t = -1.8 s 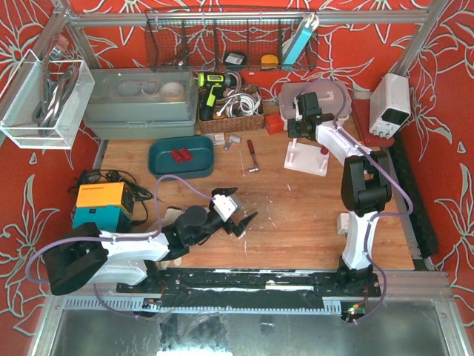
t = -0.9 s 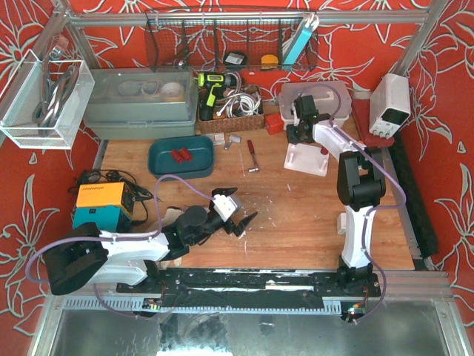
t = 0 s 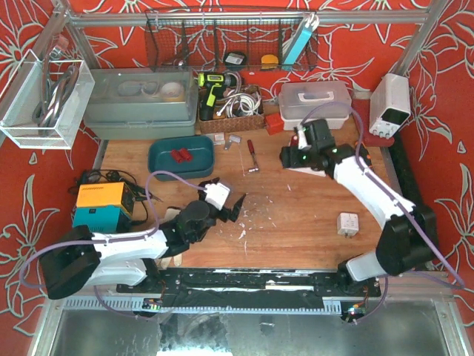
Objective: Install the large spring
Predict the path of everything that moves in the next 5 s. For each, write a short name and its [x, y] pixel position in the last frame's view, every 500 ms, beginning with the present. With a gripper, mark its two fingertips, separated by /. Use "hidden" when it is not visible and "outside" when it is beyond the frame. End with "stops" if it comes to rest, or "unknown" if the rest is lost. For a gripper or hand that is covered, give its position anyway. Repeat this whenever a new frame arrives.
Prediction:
large red spring: [176, 156] hidden hidden hidden hidden hidden hidden hidden [202, 160] [231, 194] [235, 204]
robot's left gripper: [219, 178]/[245, 194] [176, 154]/[198, 151] [167, 163]/[178, 156] [172, 158]/[179, 152] [172, 161]/[179, 155] [172, 162]/[180, 156] [172, 161]/[178, 157] [169, 151]/[176, 146] [208, 162]/[216, 164] [231, 196]/[237, 204] [235, 203]/[239, 211]
robot's right gripper: [280, 157]/[303, 156] [271, 188]/[296, 180] [271, 186]/[297, 178] [271, 187]/[297, 178] [271, 187]/[297, 178] [271, 187]/[297, 178] [272, 187]/[298, 178] [272, 186]/[298, 177] [274, 184]/[300, 176] [261, 193]/[281, 184] [240, 202]/[252, 194]

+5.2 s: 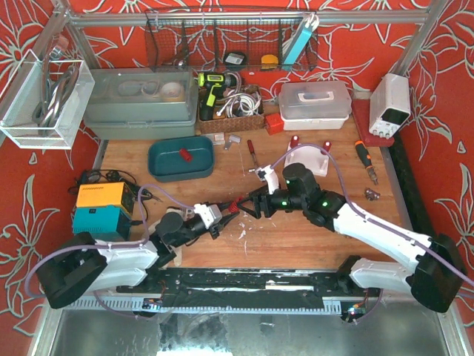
large red spring: [236, 205] [235, 204] [239, 205] [250, 202] hidden hidden hidden hidden [323, 165] stops
robot's left gripper: [234, 203]/[239, 212] [233, 204]/[238, 212] [233, 204]/[238, 212] [222, 188]/[240, 213] [219, 186]/[239, 209] [220, 186]/[240, 209] [220, 186]/[240, 210] [220, 187]/[240, 210] [220, 187]/[240, 210] [220, 185]/[240, 208] [211, 169]/[237, 182]
robot's right gripper: [237, 205]/[249, 197] [232, 208]/[239, 203] [231, 205]/[235, 201] [250, 195]/[257, 192] [303, 166]/[312, 166] [329, 152]/[337, 155] [325, 153]/[334, 155] [323, 155]/[331, 156] [319, 160]/[330, 162] [313, 144]/[336, 151] [283, 171]/[308, 171]

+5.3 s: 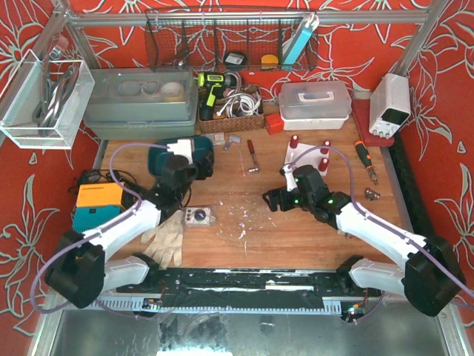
robot's left gripper: [187, 153]/[211, 153] [183, 156]/[198, 148] [183, 156]/[194, 149] [182, 158]/[193, 152] [183, 160]/[192, 155] [183, 160]/[190, 156] [183, 152]/[189, 148] [211, 166]/[218, 166] [233, 193]/[239, 200] [236, 201]/[241, 209] [236, 201]/[241, 210]
robot's right gripper: [264, 196]/[287, 189] [261, 196]/[285, 185] [262, 196]/[286, 185] [262, 196]/[286, 184] [262, 196]/[286, 185] [262, 196]/[286, 185] [263, 195]/[288, 184] [265, 194]/[290, 183] [262, 191]/[287, 182] [239, 195]/[252, 189] [233, 201]/[243, 196]

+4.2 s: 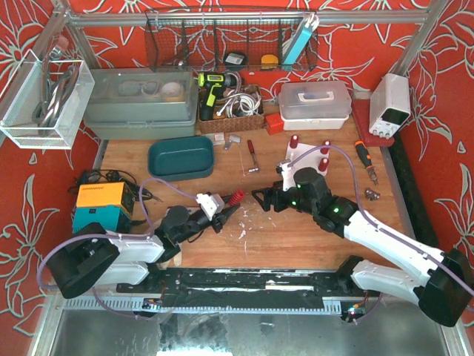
large red spring: [235, 199] [236, 201] [237, 204] [244, 200] [256, 191] hidden hidden hidden hidden hidden hidden
robot's left gripper: [234, 197]/[239, 205] [236, 200]/[240, 209] [236, 201]/[241, 210] [235, 198]/[240, 209] [224, 186]/[242, 211] [220, 184]/[240, 207] stops
robot's right gripper: [253, 193]/[273, 185] [235, 199]/[247, 192] [233, 202]/[241, 197] [233, 202]/[238, 199] [255, 185]/[263, 182] [289, 156]/[298, 155] [294, 151]/[302, 151] [290, 146]/[298, 145] [288, 144]/[296, 144] [289, 138]/[297, 137] [292, 144]/[300, 143]

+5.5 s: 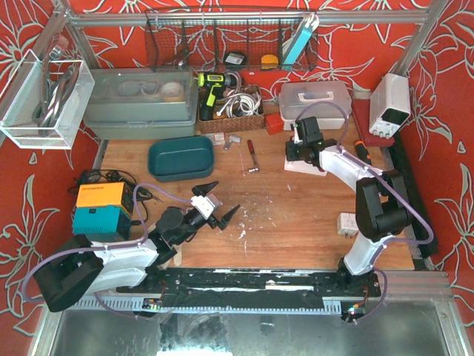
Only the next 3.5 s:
robot's left gripper: [219, 182]/[239, 206] [219, 182]/[239, 206] [214, 180]/[236, 202] [171, 170]/[200, 178] [151, 176]/[180, 178] [148, 175]/[176, 176] [154, 171]/[181, 175] [158, 169]/[185, 172]
robot's right gripper: [289, 150]/[297, 150] [287, 158]/[296, 157] [295, 147]/[317, 146] [322, 161]/[353, 161] [325, 175]/[355, 174] [324, 174]/[352, 173] [326, 170]/[354, 171] [326, 170]/[354, 171]

